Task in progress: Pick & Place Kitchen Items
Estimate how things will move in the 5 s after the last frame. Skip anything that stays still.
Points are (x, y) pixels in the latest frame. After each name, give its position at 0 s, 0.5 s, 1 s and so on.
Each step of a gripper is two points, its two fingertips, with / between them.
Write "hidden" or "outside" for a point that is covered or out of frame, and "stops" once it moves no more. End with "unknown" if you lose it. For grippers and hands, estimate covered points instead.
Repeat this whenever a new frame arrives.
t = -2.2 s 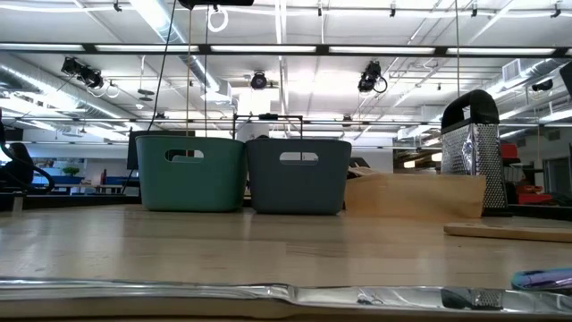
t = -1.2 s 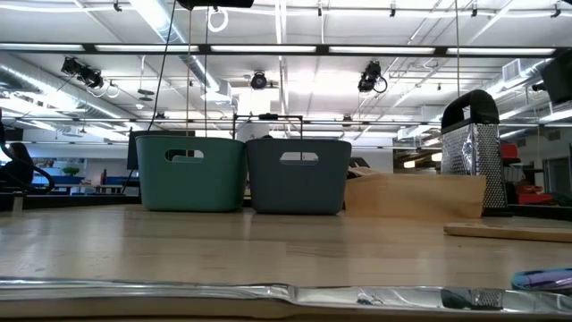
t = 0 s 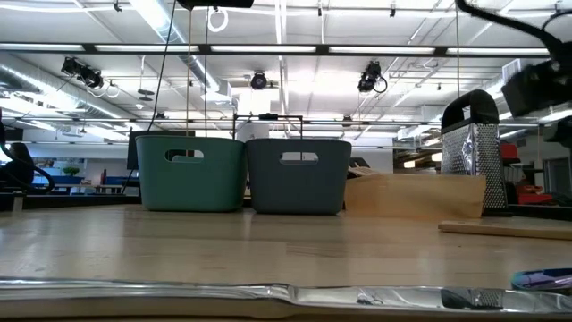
wooden spatula: (524, 232) (524, 232) (524, 232) (523, 231) (522, 227) (521, 221) (513, 189) (490, 120) (459, 79) (426, 82) (398, 100)
robot's right gripper: outside outside outside outside outside outside outside (551, 125)/(541, 130) (454, 75)/(451, 81) (382, 75)/(384, 79) (360, 94)/(364, 95)

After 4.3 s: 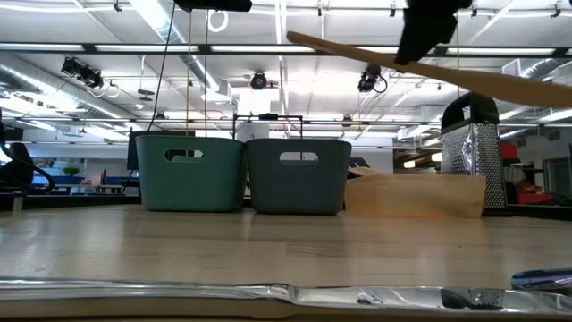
wooden spatula: (438, 74) (409, 93) (385, 110) (382, 124) (387, 148) (396, 167) (402, 182) stops
robot's right gripper: (402, 66)/(402, 71) (366, 87)/(369, 90) (359, 102)/(363, 103) (361, 115)/(366, 115) (366, 142)/(370, 142) (376, 158)/(381, 158) (386, 173)/(392, 174) (382, 168)/(393, 169) (377, 112)/(382, 120) (386, 82)/(388, 94) (423, 34)/(421, 55)

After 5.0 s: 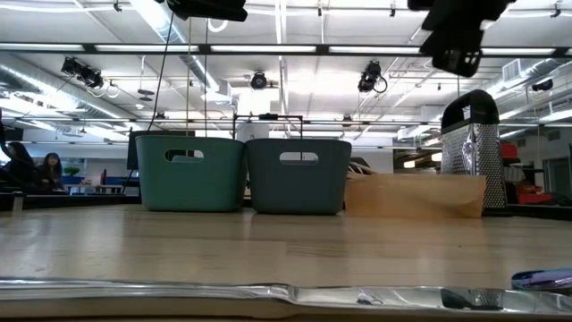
robot's right gripper: (423, 34)/(421, 55) outside outside outside outside outside outside outside outside outside outside

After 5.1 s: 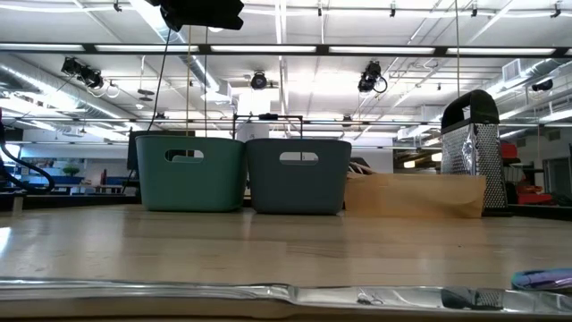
iridescent metal spoon: (547, 280) (542, 273) (552, 223) hidden hidden hidden hidden hidden hidden hidden hidden
silver table knife: (286, 296) (286, 296) (241, 309) stops
robot's left gripper: (239, 23)/(239, 10) (239, 24)/(239, 10) (239, 24)/(239, 10) (239, 24)/(239, 10) (239, 24)/(239, 10) (239, 24)/(240, 9) (244, 14)/outside outside outside outside outside

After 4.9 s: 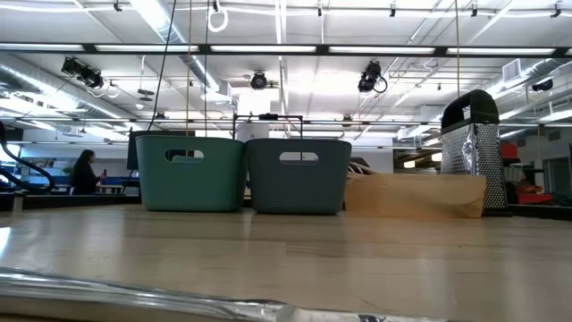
iridescent metal spoon: hidden hidden hidden hidden hidden hidden (256, 25) (205, 49) (197, 67) (196, 88) (192, 113)
robot's left gripper: outside outside outside outside outside outside outside (219, 11)/(220, 11) (209, 50)/(210, 50) (205, 80)/(206, 80) (202, 101)/(203, 101)
robot's right gripper: outside outside outside outside outside outside outside outside outside (340, 7)/(342, 4) (337, 20)/(339, 17)

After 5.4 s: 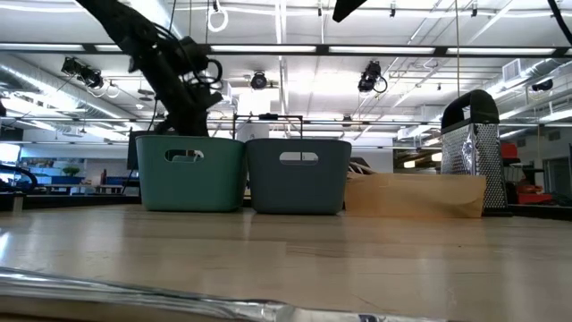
robot's left gripper: (207, 145)/(208, 145) (209, 163)/(211, 162) (209, 163)/(212, 162) (212, 162)/(214, 160) (229, 129)/(230, 127) (236, 80)/(235, 76) (222, 53)/(219, 48) outside outside outside outside

